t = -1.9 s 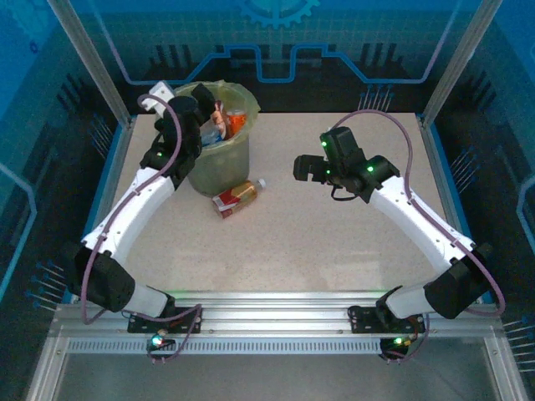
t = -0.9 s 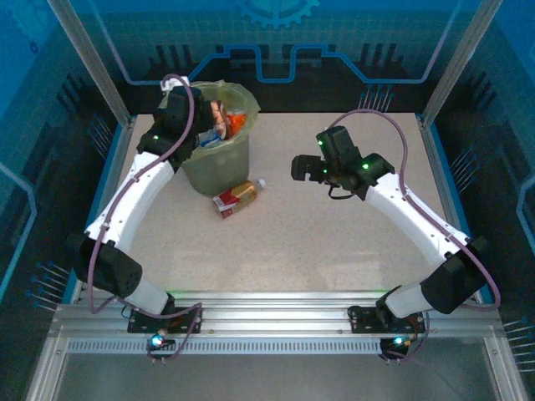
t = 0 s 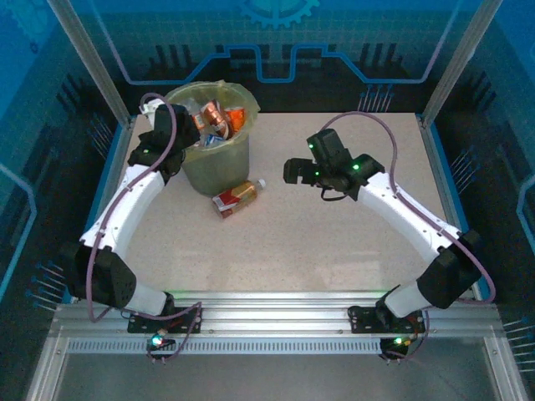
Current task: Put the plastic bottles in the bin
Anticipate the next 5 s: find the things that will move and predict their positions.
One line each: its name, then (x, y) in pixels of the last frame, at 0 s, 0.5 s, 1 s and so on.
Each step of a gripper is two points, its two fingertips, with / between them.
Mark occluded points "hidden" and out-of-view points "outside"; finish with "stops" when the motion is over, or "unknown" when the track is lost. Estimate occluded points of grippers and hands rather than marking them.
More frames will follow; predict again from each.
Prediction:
tea bottle with red and gold label: (237, 198) (237, 198) (237, 198) (245, 199) (252, 200) (259, 201) (280, 211) (280, 211) (280, 211) (280, 211) (259, 183)
robot's left gripper: (154, 136)/(184, 124) (137, 130)/(170, 113) (139, 142)/(171, 127) (140, 142)/(173, 127) (144, 141)/(176, 127) (162, 139)/(194, 131) (221, 156)/(249, 164) (274, 190)/(296, 202) (276, 196)/(301, 210) (273, 205)/(290, 215) (275, 200)/(289, 207)
robot's right gripper: (291, 172)/(321, 175) (255, 192)/(284, 195) (241, 198)/(269, 206) (231, 195)/(257, 204) (232, 196)/(258, 204) (256, 199)/(282, 204) (282, 206)/(310, 210) (337, 186)/(367, 198) (346, 188)/(377, 201) stops

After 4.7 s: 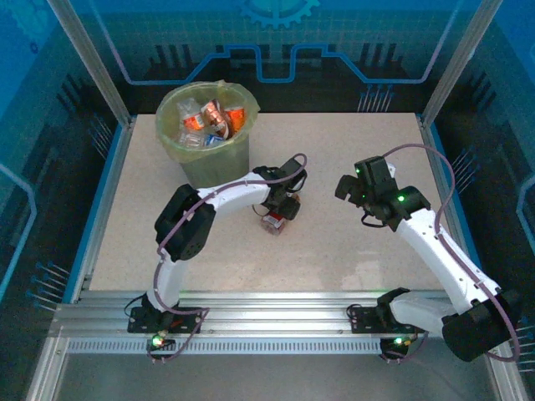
tea bottle with red and gold label: (280, 211) (245, 165) (209, 118) (186, 91) (181, 92) (177, 93) (177, 97) (181, 103) (180, 106) stops
robot's left gripper: (275, 206)/(289, 213) (275, 170)/(290, 176) (212, 108)/(225, 102) (161, 82)/(175, 77) (150, 85)/(166, 85) (156, 91)/(172, 92) (167, 94)/(181, 98) (170, 105)/(194, 113) (165, 91)/(192, 98) (165, 75)/(186, 75) (181, 73)/(198, 72)

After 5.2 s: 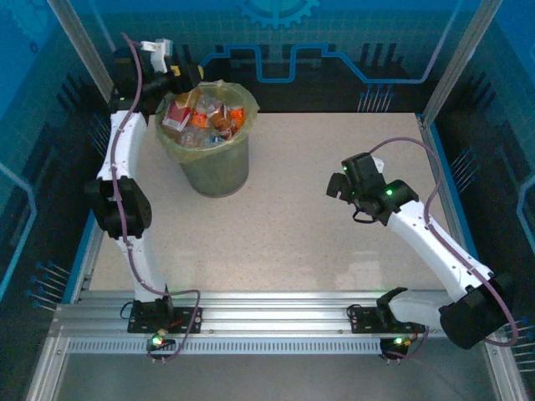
tea bottle with red and gold label: (181, 109) (186, 114) (185, 115) stops
robot's left gripper: (186, 70)/(201, 70) (192, 79)/(200, 80) (192, 89)/(201, 90) (175, 72)/(194, 74) (123, 85)/(153, 81) (123, 176)/(152, 163) (142, 206)/(168, 195) (162, 198)/(189, 194) (169, 196)/(195, 193) (173, 187)/(199, 186) (173, 187)/(199, 186)
robot's right gripper: (338, 185)/(369, 196) (341, 184)/(372, 196) (342, 184)/(373, 196) (340, 183)/(372, 194) (343, 182)/(376, 192) (355, 191)/(389, 199) (360, 191)/(393, 196) (362, 192)/(394, 194) (366, 193)/(398, 196) (362, 196)/(392, 196) (350, 192)/(377, 190)

